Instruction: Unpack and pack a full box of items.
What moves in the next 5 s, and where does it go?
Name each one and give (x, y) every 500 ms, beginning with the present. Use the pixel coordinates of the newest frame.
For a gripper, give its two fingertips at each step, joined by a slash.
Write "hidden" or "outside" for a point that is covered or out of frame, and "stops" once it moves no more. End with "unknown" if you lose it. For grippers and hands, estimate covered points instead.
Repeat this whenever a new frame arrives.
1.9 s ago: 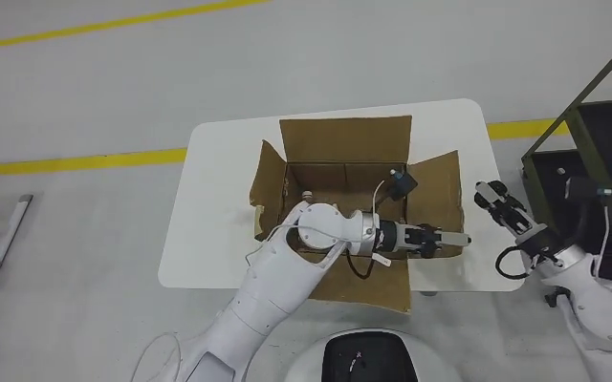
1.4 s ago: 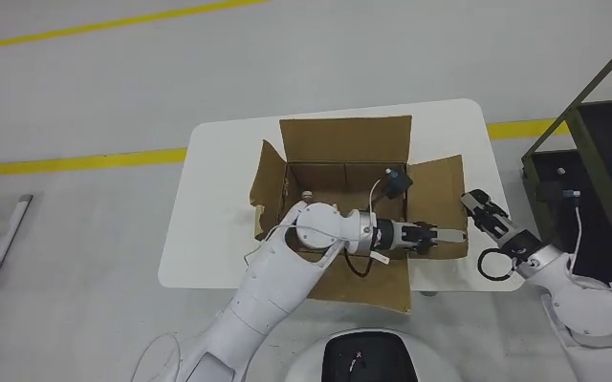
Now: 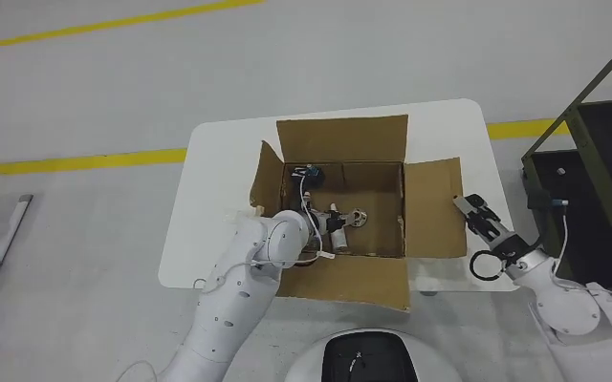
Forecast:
cardboard box: (344, 209) (344, 209) (343, 210) (343, 210) (342, 210) (341, 210) (340, 210) (341, 210) (346, 208) (357, 205) (357, 205)
clear water bottle: (309, 225) (309, 225) (309, 225) (309, 225) (309, 225) (309, 225) (310, 225) (313, 224) (320, 217) (333, 196) (322, 169)
white spray bottle: (337, 229) (337, 229) (337, 229) (337, 229) (336, 229) (335, 228) (333, 228) (333, 228) (339, 228) (355, 226) (355, 226)
round metal flange: (357, 218) (357, 218) (356, 219) (356, 219) (355, 218) (353, 218) (353, 218) (354, 218) (358, 217) (369, 215) (369, 215)
robot's left gripper: (305, 211)/(356, 219) (305, 213)/(356, 219) (285, 211)/(336, 222) (286, 215)/(335, 226) (288, 215)/(324, 225) (289, 216)/(325, 225) (285, 217)/(328, 228) (296, 220)/(318, 225) (305, 210)/(329, 216) (320, 192)/(348, 199) (316, 160)/(347, 168)
robot's right gripper: (453, 197)/(463, 201) (453, 199)/(458, 200) (453, 203)/(453, 203) (454, 202)/(454, 202) (453, 201)/(453, 201) (452, 201)/(452, 201) (452, 200)/(452, 200) (451, 200)/(451, 200) (459, 195)/(459, 195) (481, 181)/(491, 181) (490, 185)/(514, 166)

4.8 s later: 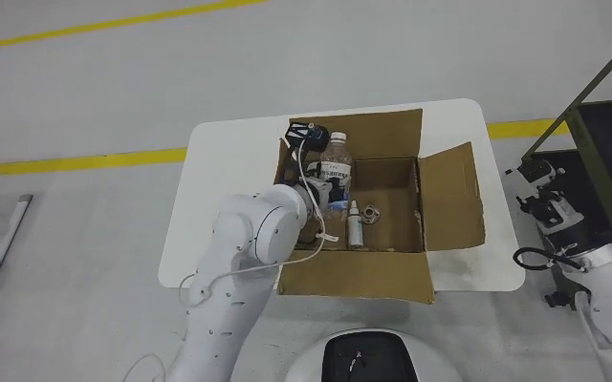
clear water bottle: (335, 178) (304, 157) (226, 166) (234, 207) (233, 210) (225, 223) (228, 230) (235, 234) (238, 236) stops
robot's left gripper: (320, 174)/(350, 181) (289, 150)/(322, 157) (210, 163)/(243, 164) (221, 205)/(249, 206) (221, 204)/(248, 206) (210, 217)/(235, 219) (219, 228)/(243, 231) (224, 231)/(247, 235) (211, 225)/(259, 233) (200, 217)/(252, 223) (200, 217)/(252, 223)
robot's right gripper: (506, 175)/(524, 165) (452, 191)/(470, 178) (440, 194)/(441, 194) (440, 197)/(441, 197) (445, 200)/(445, 200) (441, 201)/(441, 201) (439, 199)/(439, 199) (440, 197)/(440, 197) (441, 197)/(442, 197) (407, 196)/(407, 196) (400, 194)/(400, 194)

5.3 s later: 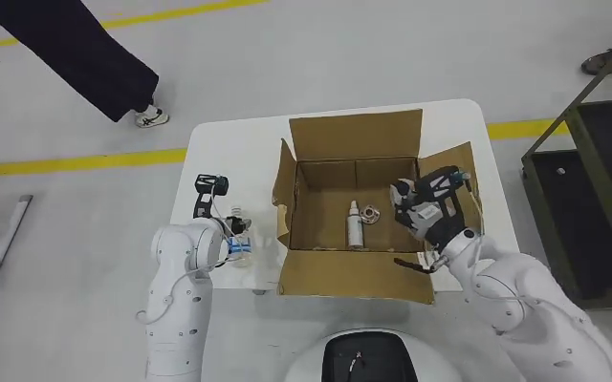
robot's right gripper: (389, 186)/(390, 186) (364, 186)/(364, 186) (361, 188)/(362, 188) (363, 193)/(364, 193) (367, 198)/(368, 198) (346, 207)/(369, 205) (342, 215)/(367, 212) (342, 220)/(367, 217) (340, 223)/(366, 220) (340, 224)/(365, 221) (346, 222)/(359, 221)

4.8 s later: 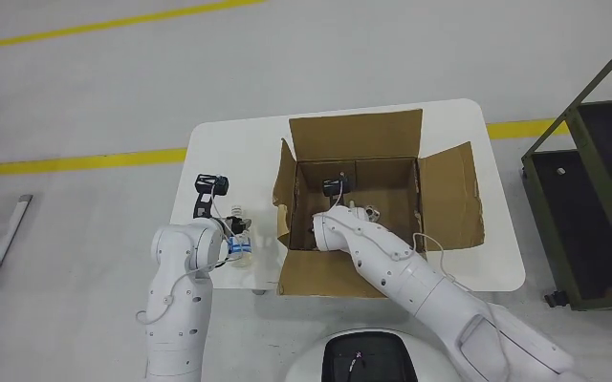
white spray bottle: (354, 226) (351, 218) (356, 180) (372, 172) (387, 164) (413, 165) (454, 179) (495, 194) (512, 209) (494, 223) (476, 238)
robot's right gripper: (344, 223)/(360, 221) (341, 213)/(354, 213) (349, 175)/(361, 179) (352, 174)/(362, 180) (374, 144)/(381, 150) (396, 150)/(399, 156) (464, 115)/(464, 121) (533, 153)/(546, 157) (498, 216)/(513, 218) (468, 236)/(483, 236) (461, 235)/(484, 234)

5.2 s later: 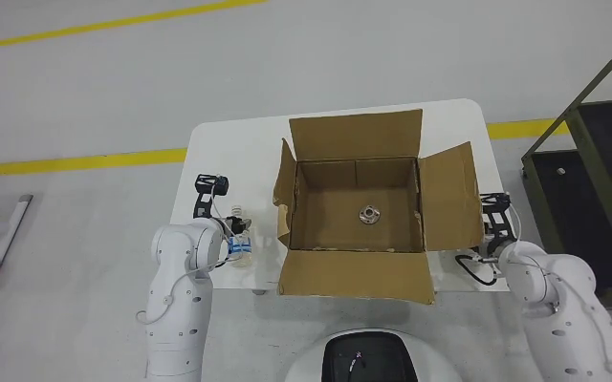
robot's right gripper: (460, 233)/(486, 232) (544, 152)/(554, 154) (446, 133)/(446, 133) (391, 188)/(391, 188) (386, 189)/(387, 189) (371, 195)/(372, 195) (365, 204)/(384, 197) (350, 209)/(391, 194) (348, 213)/(392, 198) (354, 209)/(378, 200) (354, 215)/(381, 205)

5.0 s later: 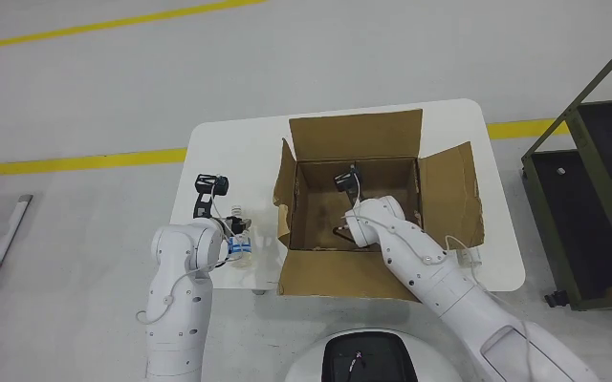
round metal flange: hidden hidden hidden hidden hidden hidden (347, 189) (350, 184) (420, 158) (493, 157) (498, 191)
robot's right gripper: (354, 215)/(381, 205) (356, 215)/(377, 208) (354, 214)/(376, 206) (357, 215)/(377, 208) (362, 214)/(369, 211) (345, 194)/(353, 192) (346, 187)/(349, 188) (344, 188)/(347, 190) (415, 143)/(416, 144) (501, 152)/(508, 154) (498, 203)/(507, 206)

